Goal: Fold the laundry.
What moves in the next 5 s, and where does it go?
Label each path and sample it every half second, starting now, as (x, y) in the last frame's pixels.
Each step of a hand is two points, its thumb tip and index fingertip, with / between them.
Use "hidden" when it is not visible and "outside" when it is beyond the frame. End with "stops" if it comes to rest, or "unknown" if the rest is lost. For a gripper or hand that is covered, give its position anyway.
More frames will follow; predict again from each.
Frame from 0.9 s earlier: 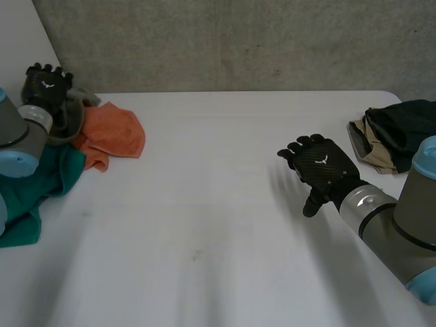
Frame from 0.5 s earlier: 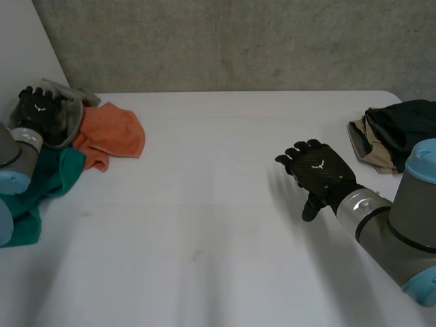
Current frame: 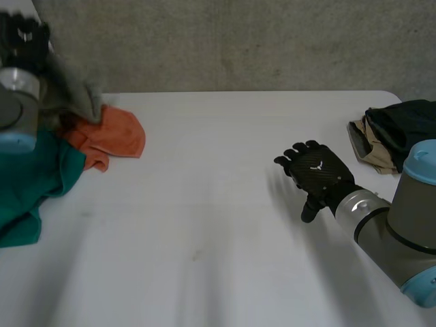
gray towel: (63, 92) (238, 194) (249, 219) (250, 213) (251, 184) (243, 182) (236, 189) (242, 177) (255, 156) (266, 161) (275, 174)
left black robot hand: (45, 64)/(48, 44) (221, 146)/(237, 124) (203, 213)/(223, 146) (201, 287)/(223, 232) (168, 191)/(178, 164) (157, 178)/(165, 145) (144, 202)/(153, 158) (140, 202)/(145, 168) (147, 192)/(149, 174) (143, 182)/(146, 161) (143, 195)/(153, 155)
right black robot hand: (306, 219)/(275, 161) (334, 191)/(313, 130) (335, 216)/(316, 156) (324, 255)/(291, 201) (306, 174)/(287, 145) (293, 161)/(272, 121) (307, 216)/(282, 162) (317, 191)/(299, 147) (315, 101)/(306, 73) (320, 80)/(314, 64) (333, 97)/(323, 83)

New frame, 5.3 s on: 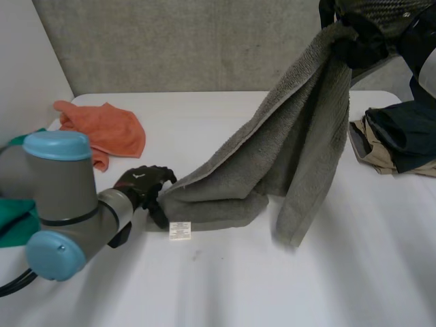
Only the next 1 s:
gray towel: (279, 153) (276, 143) (233, 129)
left black robot hand: (164, 225)/(174, 182) (125, 165)/(125, 149) (104, 72)/(104, 57)
right black robot hand: (339, 49)/(329, 31) (392, 55)/(384, 38) (358, 72)/(353, 55)

